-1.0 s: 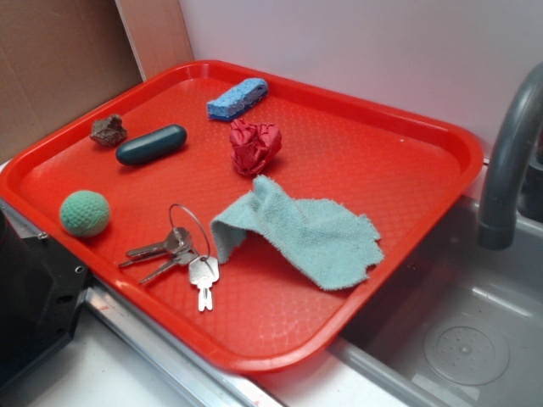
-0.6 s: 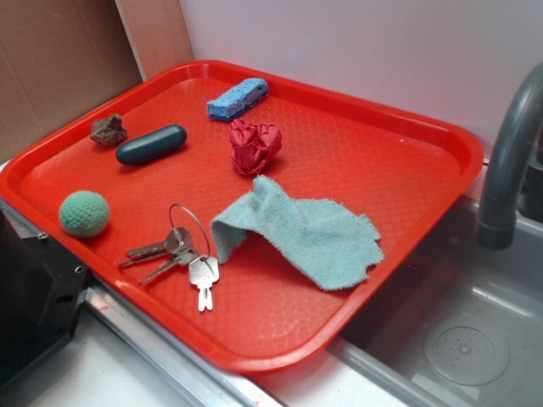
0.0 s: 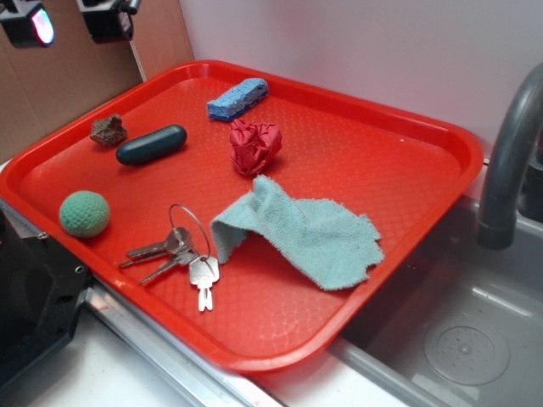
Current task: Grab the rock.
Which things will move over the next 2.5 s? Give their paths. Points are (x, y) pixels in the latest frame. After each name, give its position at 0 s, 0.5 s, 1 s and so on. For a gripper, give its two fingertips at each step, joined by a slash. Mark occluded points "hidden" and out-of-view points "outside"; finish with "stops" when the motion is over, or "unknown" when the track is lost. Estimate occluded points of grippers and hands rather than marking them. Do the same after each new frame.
brown rock: (109, 131) (109, 131) (109, 131) (108, 129) (106, 104) (94, 6)
robot's right gripper: (45, 47)/(109, 46) (70, 83)/(130, 66) (89, 126)/(144, 111) (95, 146)/(148, 132) (99, 115)/(139, 110) (118, 10)/(157, 8)

